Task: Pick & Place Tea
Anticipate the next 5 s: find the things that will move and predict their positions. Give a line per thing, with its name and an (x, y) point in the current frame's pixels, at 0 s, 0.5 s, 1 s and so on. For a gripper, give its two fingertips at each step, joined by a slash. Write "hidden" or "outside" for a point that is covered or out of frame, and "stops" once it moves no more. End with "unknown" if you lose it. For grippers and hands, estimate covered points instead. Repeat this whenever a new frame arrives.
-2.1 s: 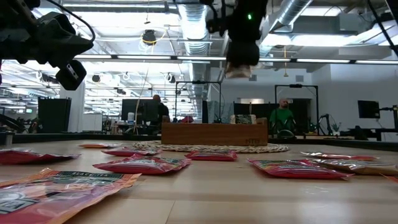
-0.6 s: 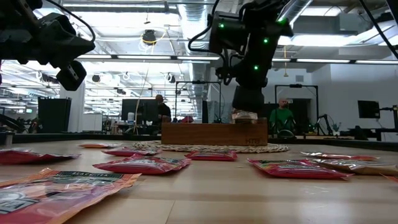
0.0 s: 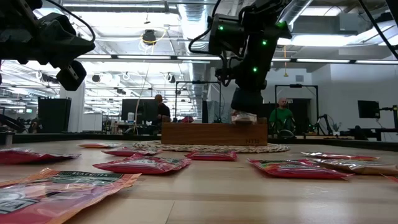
tan tea packet: (244, 121) (248, 128) stops
robot's right gripper: (242, 110)/(242, 110) (247, 115)/(247, 115) (246, 115)/(246, 114) (246, 116)/(246, 113) (246, 116)/(246, 113) (247, 116)/(247, 113) (247, 115)/(247, 112) (249, 116)/(250, 113) (250, 111)/(250, 108) (265, 81)/(264, 80) (316, 34)/(312, 39)

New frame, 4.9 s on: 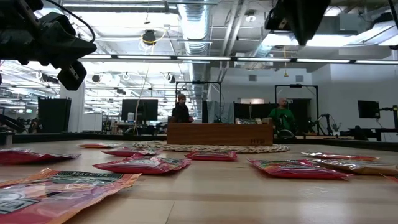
tan tea packet: (357, 167) (357, 167) (357, 167) (357, 167) (352, 165) (343, 161) (334, 158) (323, 144) (300, 87) (270, 48) (254, 53)
red tea packet: (300, 169) (300, 169) (300, 169) (300, 169) (300, 169) (299, 169) (299, 169) (295, 169) (289, 169) stops
robot's right gripper: (306, 39)/(302, 43) (357, 69)/(336, 82) (349, 118)/(320, 128) (347, 131)/(316, 139) (334, 155)/(308, 156) (336, 178)/(310, 170) (322, 174)/(319, 173) (303, 154)/(303, 154) (291, 71)/(291, 71) (261, 35)/(261, 35) (245, 41)/(245, 41)

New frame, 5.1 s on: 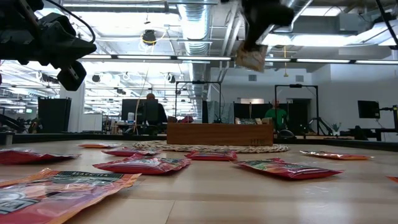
tan tea packet: (251, 57) (248, 80) (248, 98) (250, 112) (254, 120) (256, 125) (256, 125) stops
robot's right gripper: (248, 49)/(248, 49) (245, 73)/(245, 73) (247, 98)/(247, 98) (247, 105)/(247, 105) (248, 111)/(248, 111) (251, 117)/(251, 117) (251, 116)/(251, 116) (252, 118)/(251, 116) (245, 107)/(243, 102) (258, 104)/(255, 99) (256, 115)/(256, 115)

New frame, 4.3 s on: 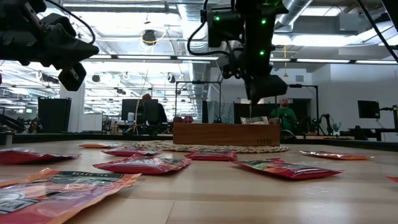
robot's left gripper: (97, 51)/(97, 51) (97, 51)/(97, 51) (97, 51)/(97, 51) (97, 51)/(97, 51) (97, 52)/(97, 52) (96, 53)/(96, 53) (96, 53)/(96, 53) (96, 49)/(96, 49) (91, 24)/(91, 24) (99, 26)/(99, 26) outside
robot's right gripper: (253, 106)/(250, 101) (257, 111)/(256, 108) (253, 118)/(253, 118) (248, 119)/(248, 119) (253, 127)/(253, 127) (252, 128)/(252, 128) (248, 104)/(248, 104) (273, 48)/(273, 48) (316, 48)/(316, 48) (321, 62)/(321, 62) (325, 53)/(325, 53)

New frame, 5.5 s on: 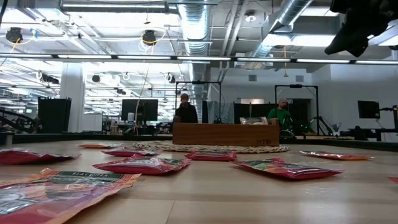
robot's right gripper: (326, 53)/(326, 53) (328, 52)/(328, 52) (334, 51)/(334, 51) (337, 29)/(337, 29) (335, 39)/(335, 39) (335, 40)/(335, 40) (332, 42)/(332, 42) (327, 45)/(327, 45) (328, 46)/(328, 46) (329, 48)/(329, 48) (329, 49)/(329, 49)

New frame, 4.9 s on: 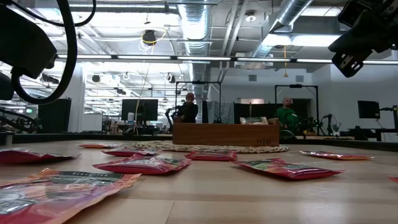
tan tea packet: hidden hidden hidden hidden (210, 27) (216, 31) (219, 33) (220, 35) (222, 35) (222, 35) (223, 38)
robot's left gripper: outside outside outside (123, 2)/(123, 2) (198, 23)/(198, 23) (211, 24)/(211, 24) (213, 27)/(213, 27) (213, 28)/(213, 28) (216, 27)/(216, 27) stops
robot's right gripper: (329, 49)/(329, 49) (329, 49)/(329, 49) (329, 46)/(329, 46) (320, 10)/(320, 10) (291, 4)/(288, 11) (258, 8)/(254, 24) (232, 20)/(231, 35) (228, 18)/(227, 31) (225, 22)/(225, 29) (225, 24)/(225, 25) (225, 26)/(225, 26)

